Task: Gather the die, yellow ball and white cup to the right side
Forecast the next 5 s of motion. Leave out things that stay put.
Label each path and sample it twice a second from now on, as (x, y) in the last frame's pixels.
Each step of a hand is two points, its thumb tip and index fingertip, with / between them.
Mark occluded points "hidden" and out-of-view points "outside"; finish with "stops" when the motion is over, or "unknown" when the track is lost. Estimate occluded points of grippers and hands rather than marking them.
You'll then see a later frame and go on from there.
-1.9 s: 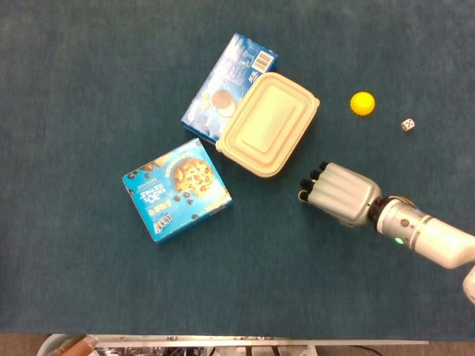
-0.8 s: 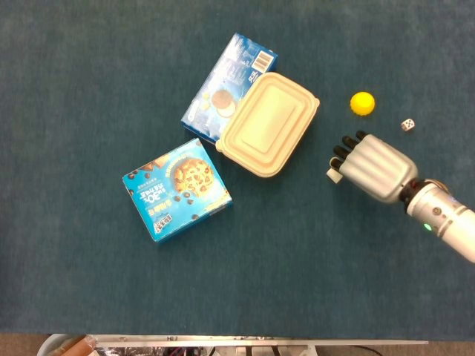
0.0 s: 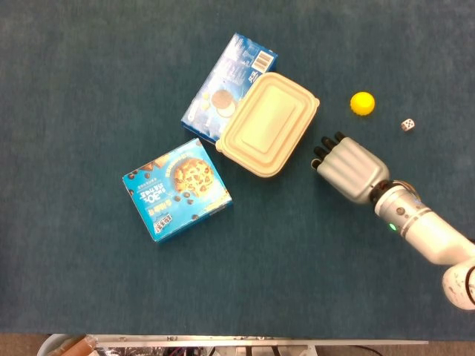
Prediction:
right robot hand: (338, 181)/(315, 164) (337, 179)/(315, 162) (338, 179)/(318, 162) (336, 178)/(315, 162) (335, 177)/(321, 166) (335, 178)/(323, 168) (344, 171)/(332, 160) (383, 134)/(370, 125) (403, 123)/(393, 111) (406, 124)/(387, 104) (415, 131)/(392, 99)

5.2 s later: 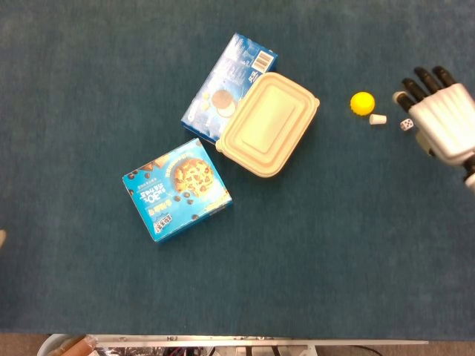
beige lidded food container: (268, 125) (268, 125) (268, 125) (268, 125) (268, 125) (268, 125) (268, 125) (265, 127) (254, 160) (250, 186) (249, 191)
left robot hand: (3, 233)/(0, 167) (41, 211)/(54, 144) (87, 198)/(112, 137) (111, 194)/(142, 136) (83, 191)/(110, 130) (54, 195)/(74, 130) (39, 199)/(56, 132) (34, 203)/(48, 136) (29, 205)/(43, 137) (27, 206)/(40, 137) (20, 203)/(29, 133)
right robot hand: (420, 136)/(396, 97) (432, 155)/(406, 106) (440, 165)/(415, 113) (437, 170)/(411, 119) (404, 174)/(370, 133) (374, 146)/(344, 109) (353, 125)/(325, 87) (340, 124)/(312, 87) (307, 145)/(278, 109) (290, 156)/(259, 119) (318, 145)/(290, 100)

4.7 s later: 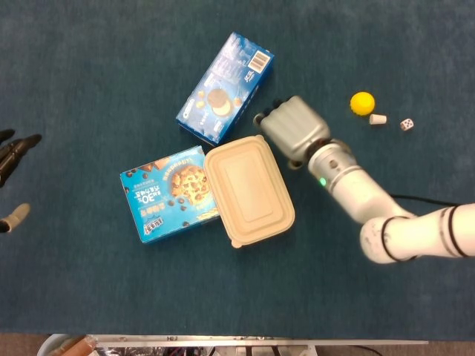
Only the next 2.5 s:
left robot hand: (27, 206)/(40, 137) (16, 200)/(22, 130) outside outside outside outside
right robot hand: (289, 157)/(258, 119) (337, 137)/(311, 88) (426, 128)/(410, 70) outside outside outside

